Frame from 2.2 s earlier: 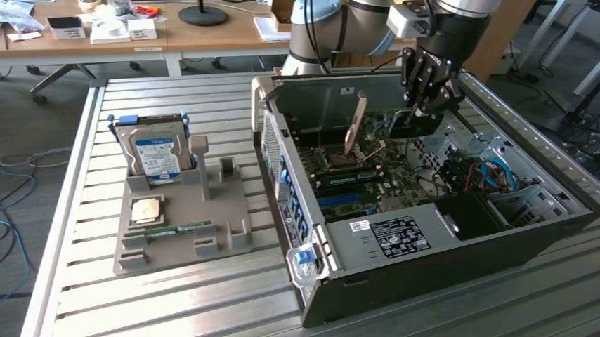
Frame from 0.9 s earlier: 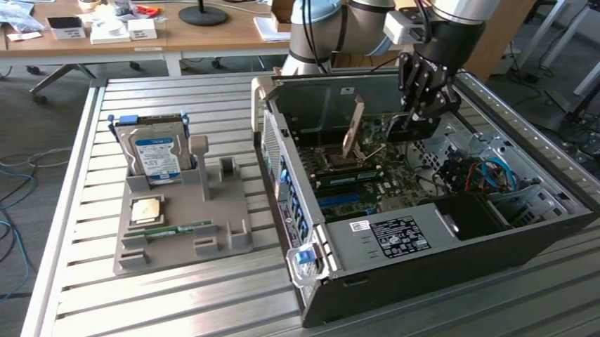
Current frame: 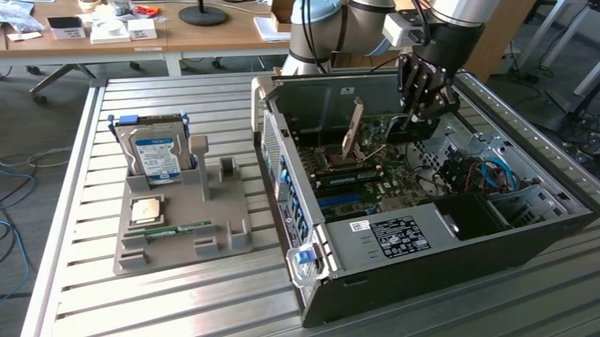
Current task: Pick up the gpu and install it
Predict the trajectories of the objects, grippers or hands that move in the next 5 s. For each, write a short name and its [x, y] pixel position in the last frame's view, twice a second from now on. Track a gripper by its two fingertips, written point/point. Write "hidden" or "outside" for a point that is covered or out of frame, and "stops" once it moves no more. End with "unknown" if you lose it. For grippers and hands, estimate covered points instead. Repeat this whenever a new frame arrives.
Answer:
graphics card with metal bracket: [389, 131] [388, 132] [387, 133] [386, 135] [382, 136] [379, 138] [378, 140] [376, 143] [375, 145] stops
gripper: [403, 121]/[408, 128] [402, 122]/[407, 129] [401, 124]/[406, 131] [401, 124]/[405, 131] [397, 125]/[402, 132] [394, 128]/[399, 135] [392, 130]/[397, 137] [391, 133]/[395, 139] [390, 134]/[394, 141] stops

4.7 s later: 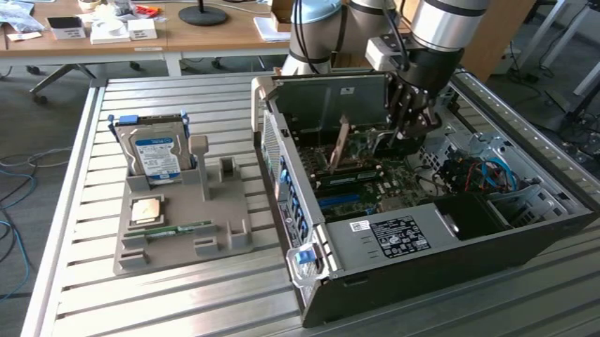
graphics card with metal bracket: [374, 147] [373, 150] [372, 153] [371, 155] [369, 157] [368, 160] [367, 162] [364, 164] [361, 166] [358, 167] [356, 168]
gripper: [390, 137]/[394, 144] [389, 139]/[393, 146] [387, 142]/[392, 149] [387, 145]/[392, 152] [385, 148]/[389, 155] [383, 150]/[387, 157] [382, 152]/[386, 159] [379, 154]/[383, 162] [377, 156]/[381, 163] [373, 157]/[377, 164] [372, 158]/[376, 165]

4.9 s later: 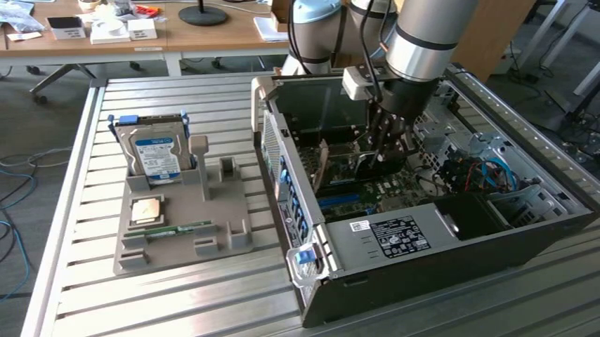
graphics card with metal bracket: [356, 168] [356, 168] [356, 168] [355, 170] [353, 171] [352, 173] [350, 174] [348, 175] stops
gripper: [372, 158]/[376, 165] [371, 157]/[375, 165] [371, 157]/[375, 165] [370, 159]/[374, 166] [368, 161]/[372, 169] [367, 163]/[371, 170] [365, 164]/[369, 171] [362, 166]/[366, 173] stops

